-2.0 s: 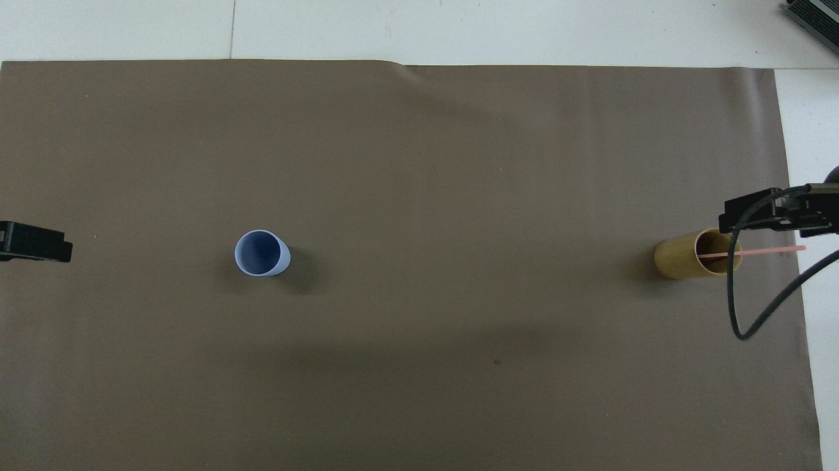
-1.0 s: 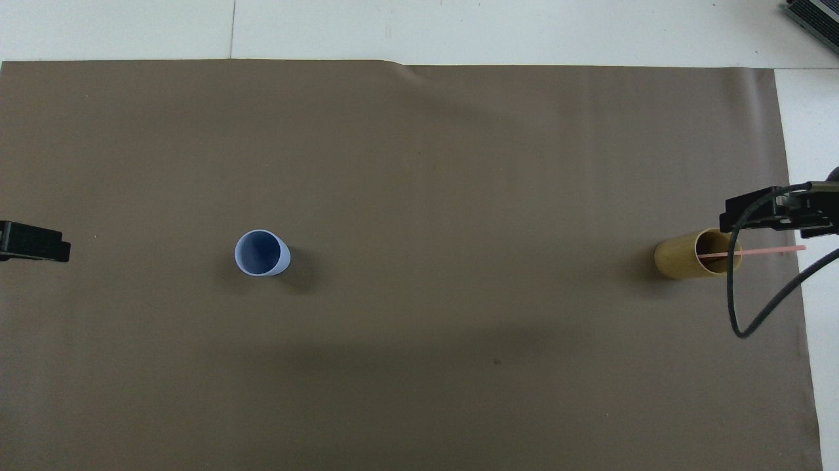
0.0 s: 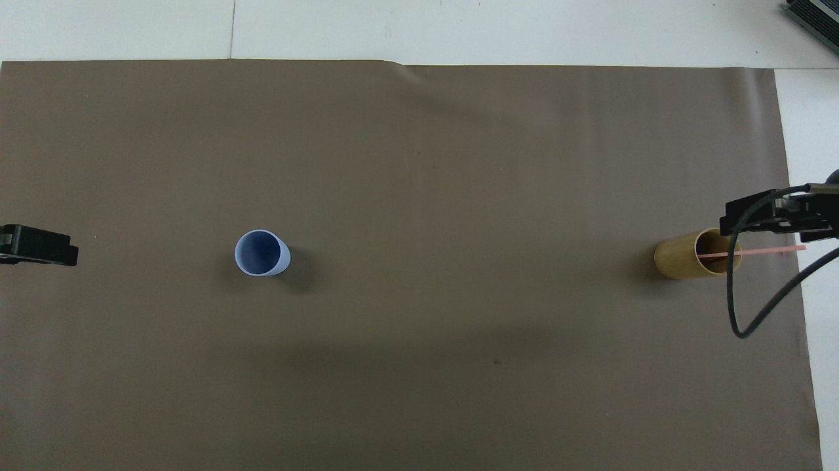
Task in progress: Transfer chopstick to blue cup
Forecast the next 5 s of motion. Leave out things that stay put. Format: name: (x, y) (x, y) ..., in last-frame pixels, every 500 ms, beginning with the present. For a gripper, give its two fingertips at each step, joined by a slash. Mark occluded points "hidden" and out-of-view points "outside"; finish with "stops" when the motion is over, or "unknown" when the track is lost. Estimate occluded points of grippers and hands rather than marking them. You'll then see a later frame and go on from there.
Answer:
blue cup: (262, 254) (262, 254) (262, 254) (262, 254) (261, 255) (260, 248) (324, 245) (408, 264) (443, 276) (459, 280) (459, 279)
robot's left gripper: (81, 252)/(3, 252) (145, 246)/(80, 245) (224, 250)/(170, 250) (260, 257)/(211, 259) (259, 258)/(225, 260) (248, 250)/(245, 250) (293, 233)/(290, 234) (399, 271)/(396, 271) (422, 273)/(419, 274) (440, 279)/(438, 279) (443, 277)/(436, 279)

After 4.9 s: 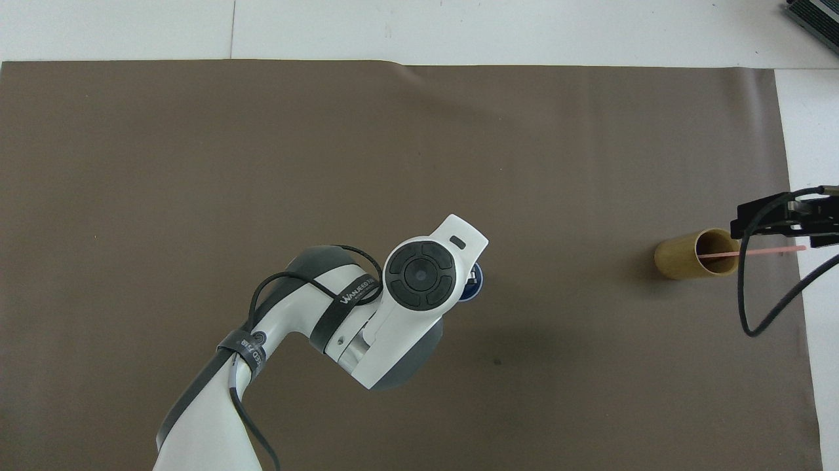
pink chopstick: (745, 253) (745, 253) (745, 253) (745, 253) (745, 252) (745, 249) (744, 249) (743, 249) (743, 248) (750, 244) (764, 246)
robot's left gripper: (442, 278)/(437, 279) (454, 270)/(412, 277) (385, 219)/(332, 230) (271, 199)/(214, 208) (147, 221)/(84, 225) (86, 217)/(13, 223) (65, 224)/outside stops
robot's right gripper: (813, 237)/(738, 229) (820, 232)/(745, 223) outside/(783, 235) outside/(789, 256) (815, 253)/(775, 258) (802, 251)/(777, 254) (804, 246)/(779, 249) (808, 237)/(783, 240) (789, 235)/(785, 236) (792, 235)/(788, 235) (822, 229)/(816, 230)

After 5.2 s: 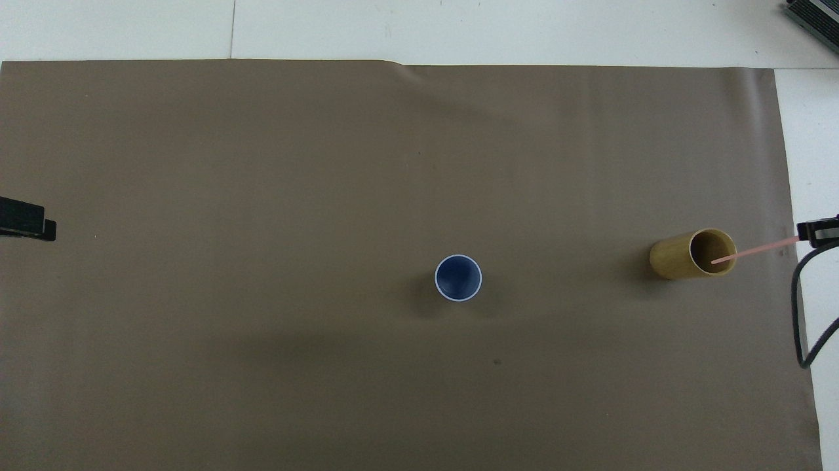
pink chopstick: (770, 247) (650, 237) (545, 253) (493, 275) (478, 282) (474, 297) stops
robot's right gripper: (811, 228)/(804, 230) (679, 223)/(671, 224) (569, 242)/(562, 242) (513, 260)/(507, 262) (494, 265)/(488, 267) (490, 279)/(484, 282) (505, 270)/(469, 285) (596, 229)/(534, 244) (700, 214)/(628, 220) (736, 200)/(659, 199) (763, 212)/(685, 208)

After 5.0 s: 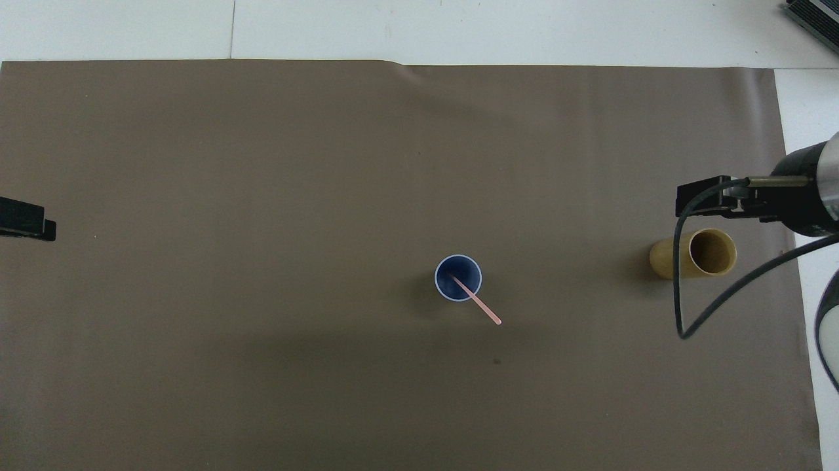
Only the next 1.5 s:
robot's right gripper: (761, 211)/(682, 207) (785, 224)/(706, 216) (795, 234)/(717, 225) (790, 241)/(712, 231)

